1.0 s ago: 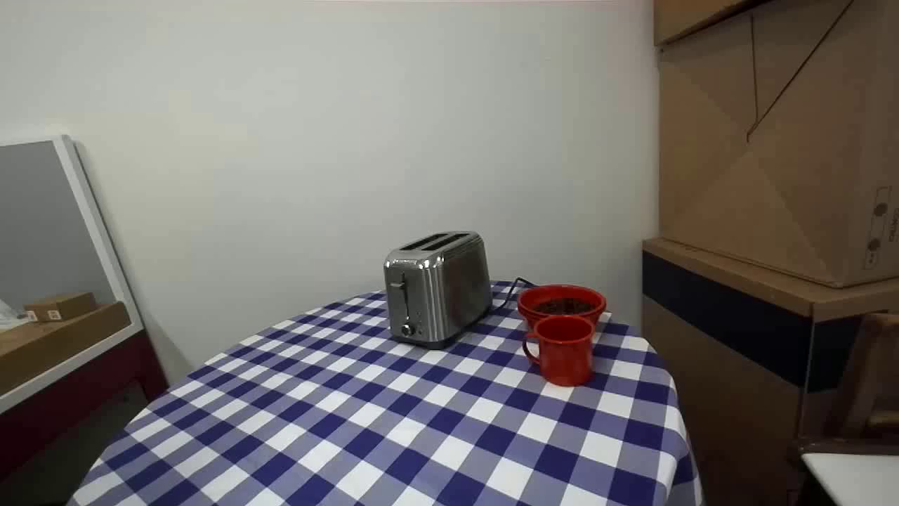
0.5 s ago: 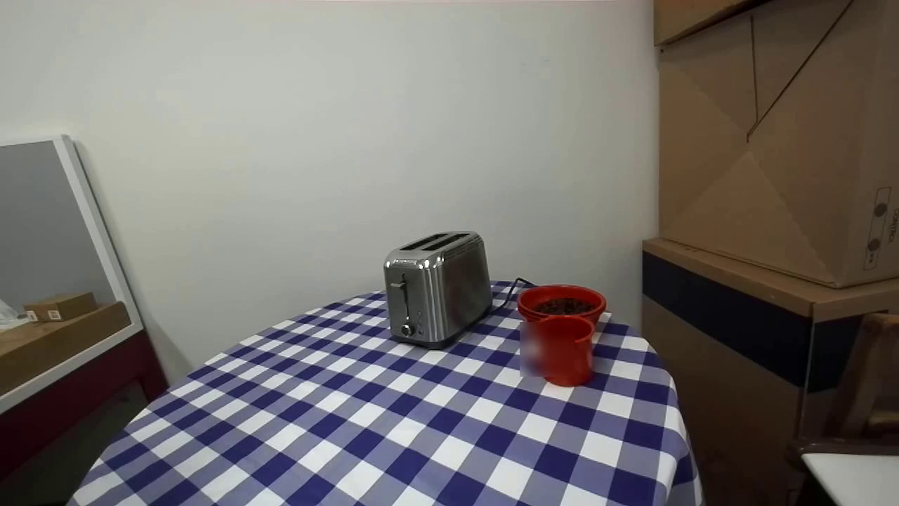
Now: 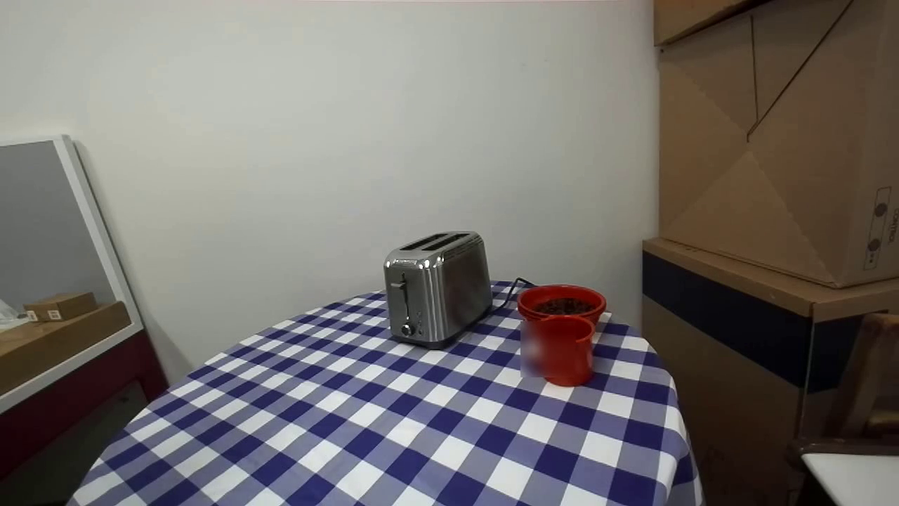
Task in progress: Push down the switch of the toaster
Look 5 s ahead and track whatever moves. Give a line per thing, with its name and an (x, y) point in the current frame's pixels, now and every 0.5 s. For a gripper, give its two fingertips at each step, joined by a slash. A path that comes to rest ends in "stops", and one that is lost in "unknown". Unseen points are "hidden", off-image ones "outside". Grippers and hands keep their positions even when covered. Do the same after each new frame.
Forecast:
toaster lever: (398, 284) (398, 284) (398, 284) (398, 284) (398, 284) (398, 284) (398, 284) (398, 284) (398, 284) (399, 293) (402, 311)
gripper: outside (164, 67)/(130, 92) (276, 124)/(238, 138) (340, 169)/(319, 174) (365, 195)/(365, 196) (380, 227)/(380, 227) (384, 246)/(383, 246) (388, 263)/(388, 263) (397, 277)/(397, 278) (398, 291)/(398, 291) (403, 310)/(402, 311)

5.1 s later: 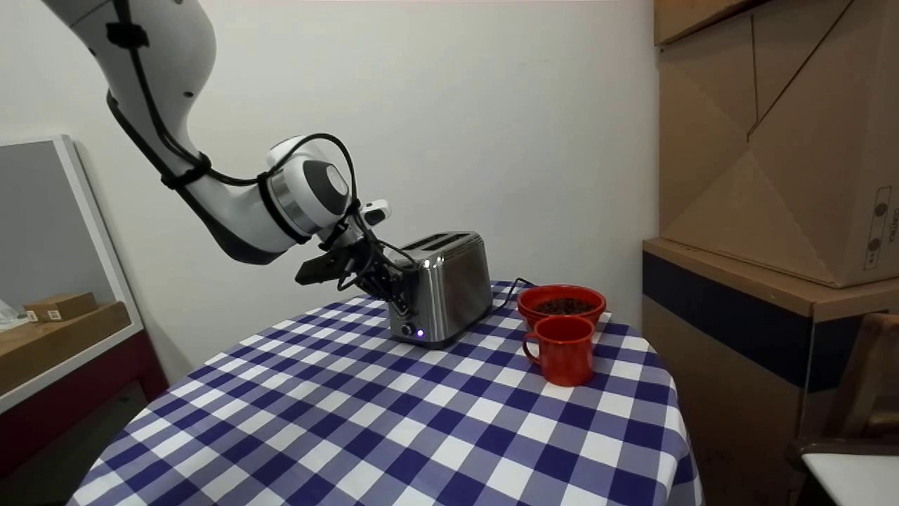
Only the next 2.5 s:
gripper: (403, 314)/(403, 314) (404, 312)/(403, 312) (376, 298)/(376, 298) (309, 255)/(307, 255) (281, 195)/(262, 201) (250, 154)/(211, 168)

